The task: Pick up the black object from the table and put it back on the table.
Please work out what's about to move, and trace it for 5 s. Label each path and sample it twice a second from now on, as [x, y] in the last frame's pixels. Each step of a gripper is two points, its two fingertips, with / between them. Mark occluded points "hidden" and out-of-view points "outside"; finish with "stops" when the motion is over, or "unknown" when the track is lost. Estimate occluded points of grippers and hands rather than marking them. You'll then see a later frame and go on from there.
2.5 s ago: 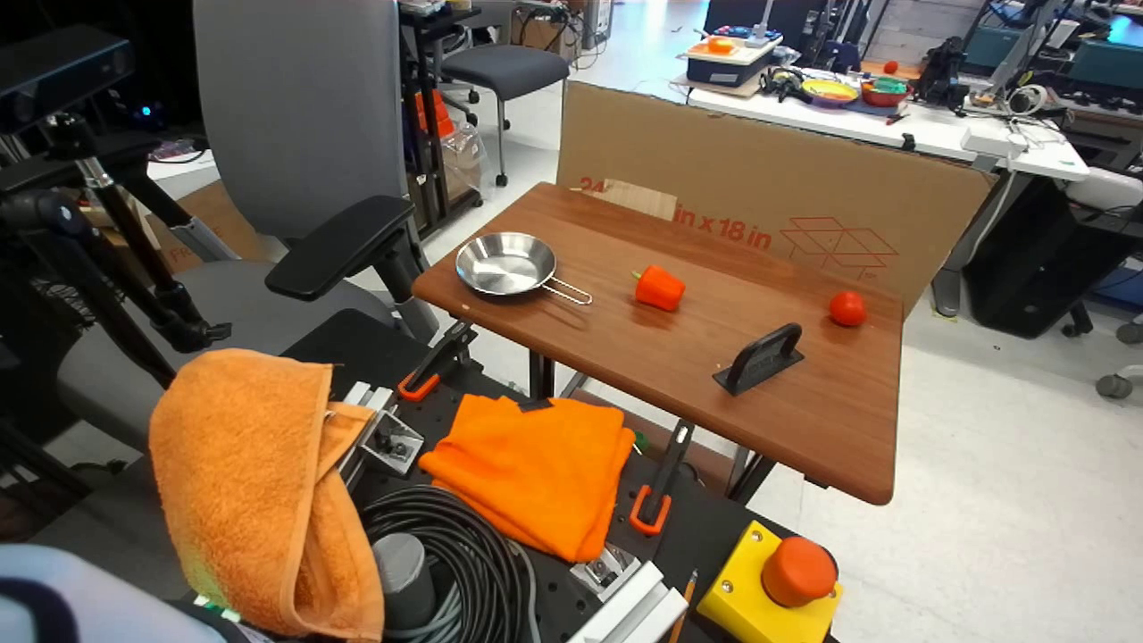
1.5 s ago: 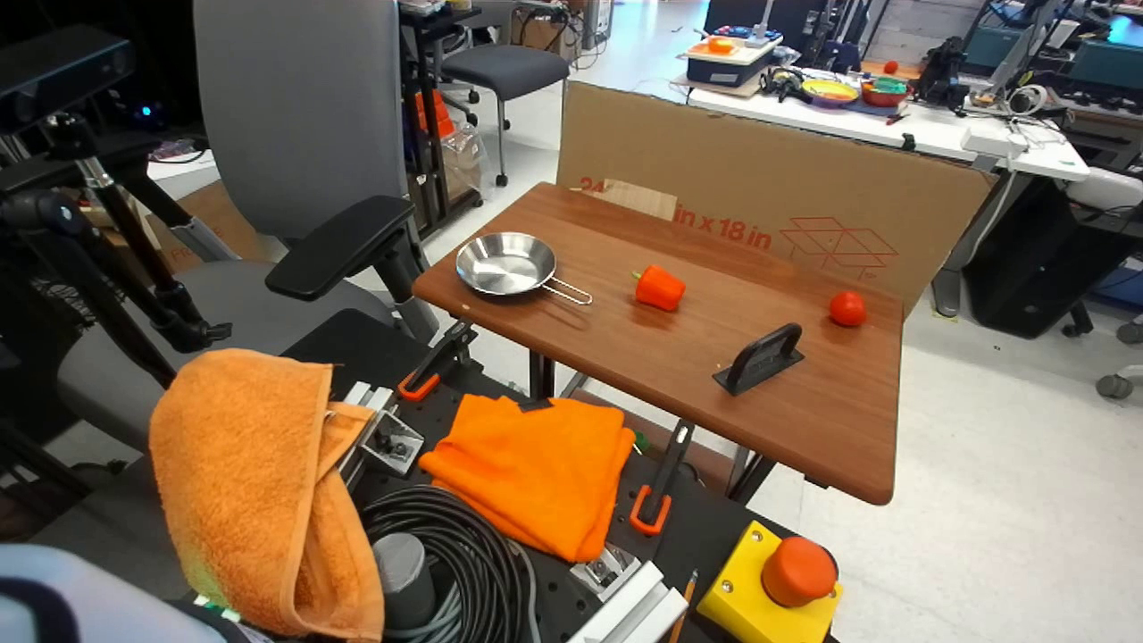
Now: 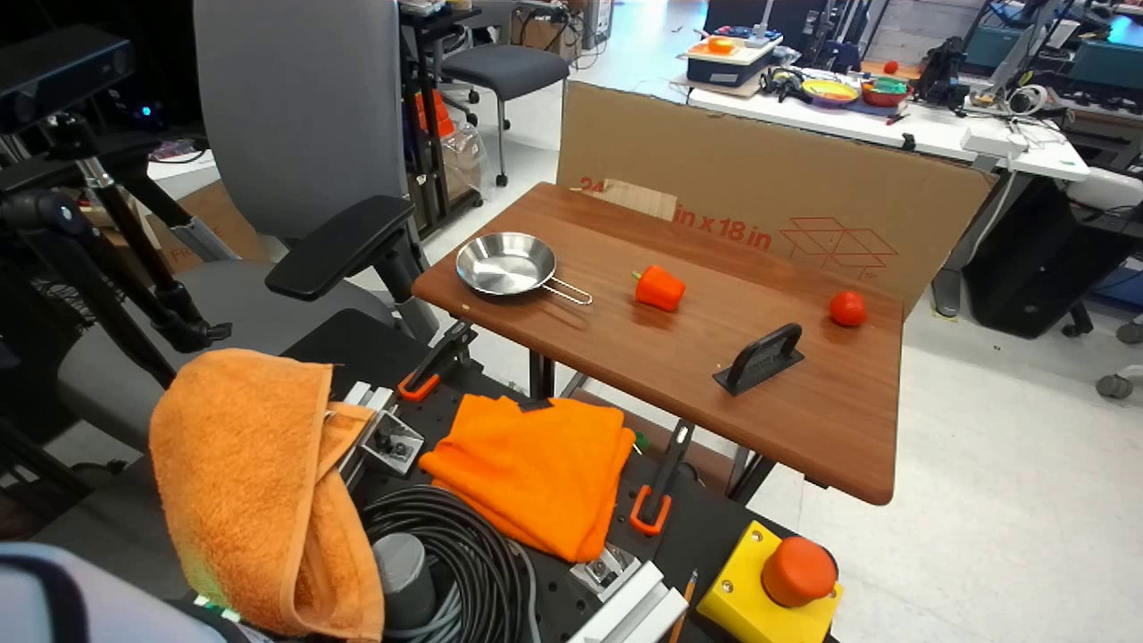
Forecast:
gripper: outside outside outside outside [830, 14]/outside [872, 54]/[746, 24] [911, 80]/[788, 47] [946, 74]/[824, 41] [918, 100]/[803, 71] [875, 159]/[767, 131] [851, 192]/[748, 164]

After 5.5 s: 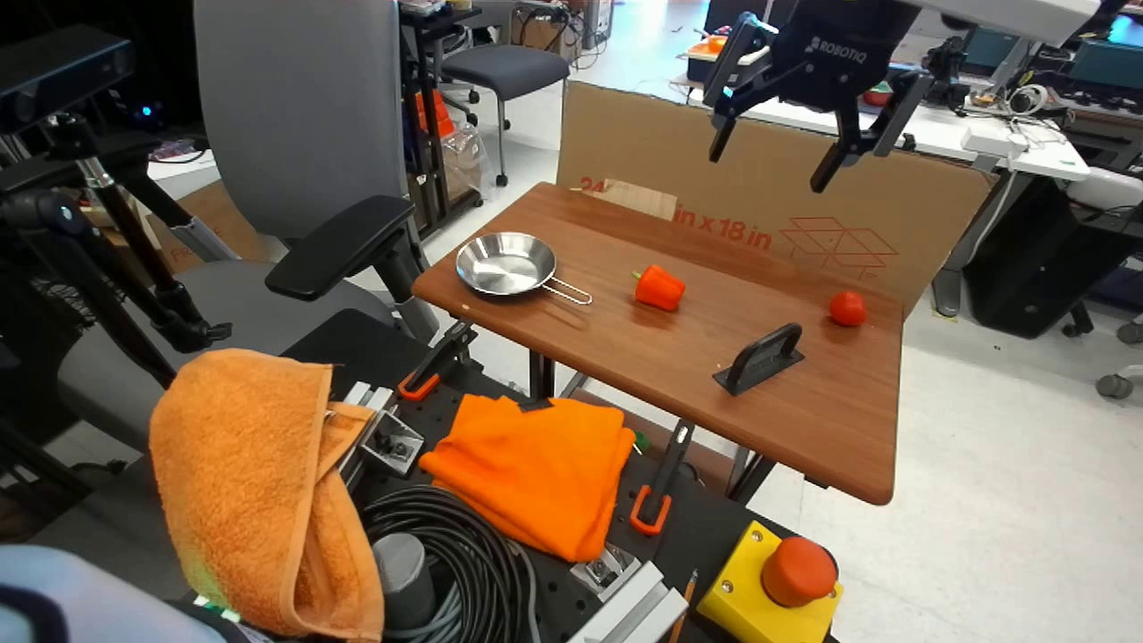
gripper: [812, 188]/[719, 161] [846, 227]/[743, 199] [834, 262]/[736, 231] [842, 288]/[746, 252] [827, 315]/[739, 272] [821, 286]/[740, 240] [830, 218]/[753, 169] [883, 262]/[801, 214] [858, 310]/[779, 261] [840, 335]/[765, 286] [866, 350]/[784, 306]

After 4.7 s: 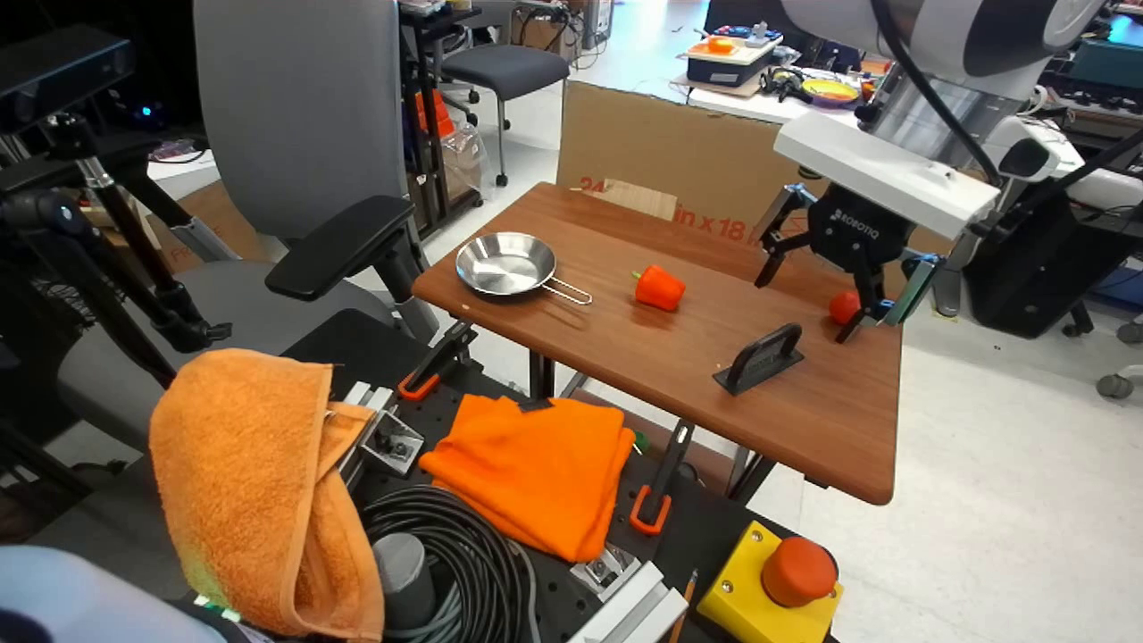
gripper: [838, 338]/[764, 289] [866, 347]/[784, 305] [829, 352]/[754, 312] [814, 362]/[749, 325] [792, 360]/[768, 345] [787, 355]/[773, 347] [792, 364]/[739, 331] [800, 372]/[730, 325] [830, 386]/[759, 333] [834, 374]/[761, 323] [820, 388]/[750, 338]

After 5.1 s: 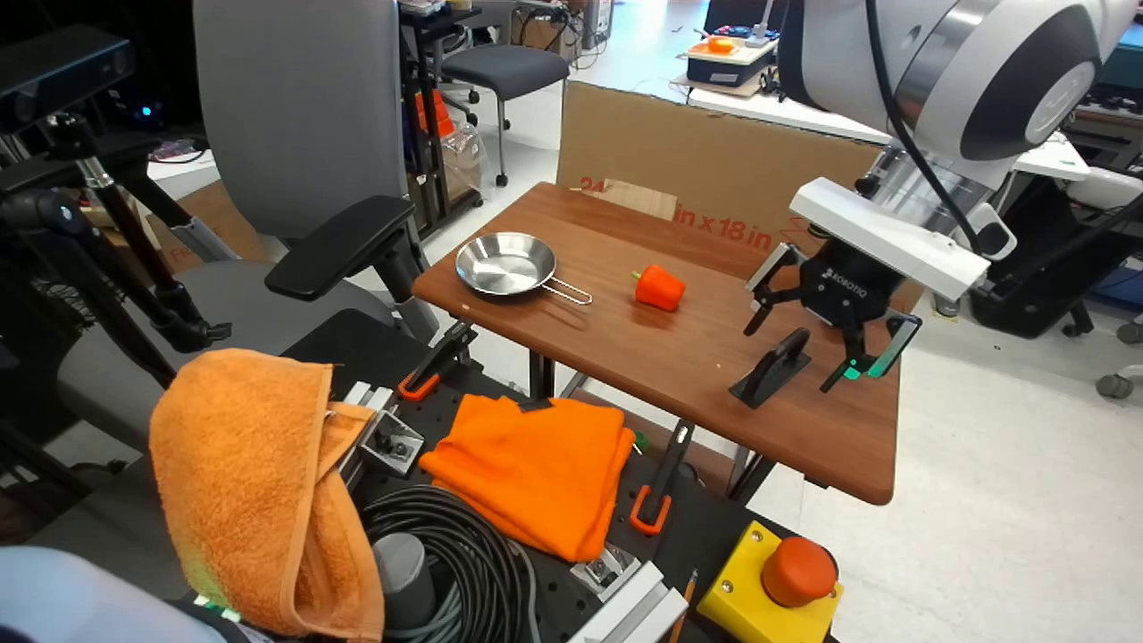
black handled object: [772, 370] [772, 370] [777, 374] [786, 334] [769, 264] [711, 204] [667, 203] [629, 189] [580, 160] [560, 141] [567, 153]
gripper: [821, 388]/[751, 338] [799, 382]/[762, 355] [783, 377]/[772, 369] [792, 362]/[781, 354] [790, 249]/[777, 242] [714, 197]/[700, 190] [681, 202]/[666, 199] [636, 189]/[621, 188] [593, 150]/[578, 151] [560, 126]/[546, 127] [582, 144]/[568, 146]

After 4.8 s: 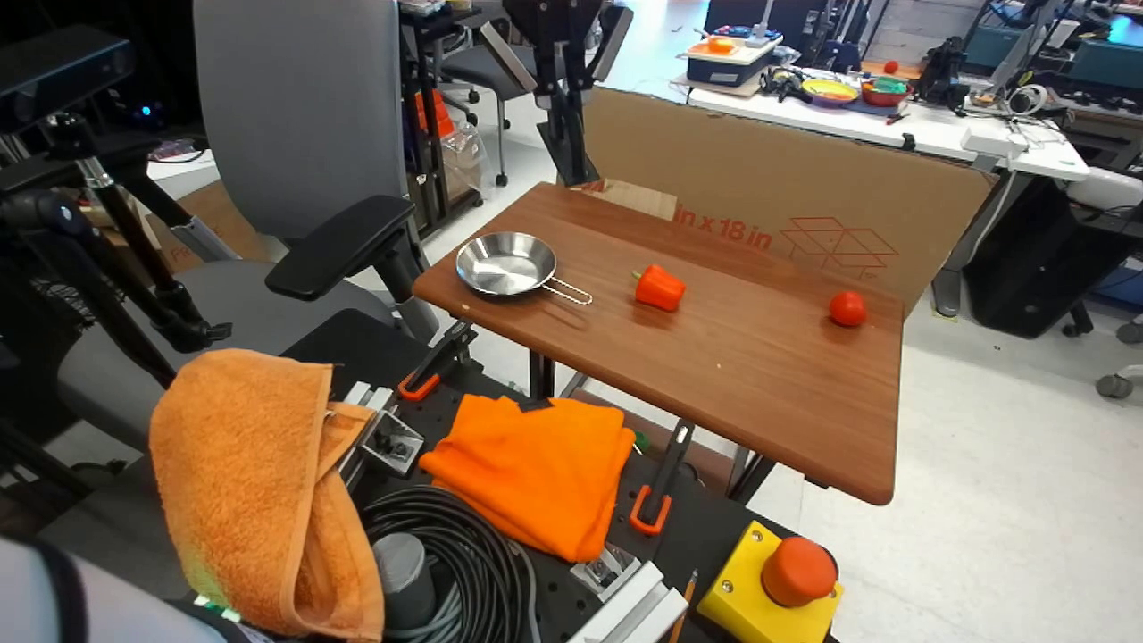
black handled object: [566, 146] [569, 165] [582, 202] [570, 185] [557, 169] [495, 119] [460, 71] [475, 64] [487, 80] [505, 101] [529, 125]
gripper: [578, 134]/[564, 136] [580, 152]/[567, 156] [591, 191]/[579, 195] [582, 184]/[572, 190] [574, 173]/[565, 179] [499, 101]/[487, 106] [455, 52]/[441, 56] [488, 45]/[473, 47] [510, 71]/[496, 70] [490, 82]/[476, 79] [535, 118]/[520, 116]

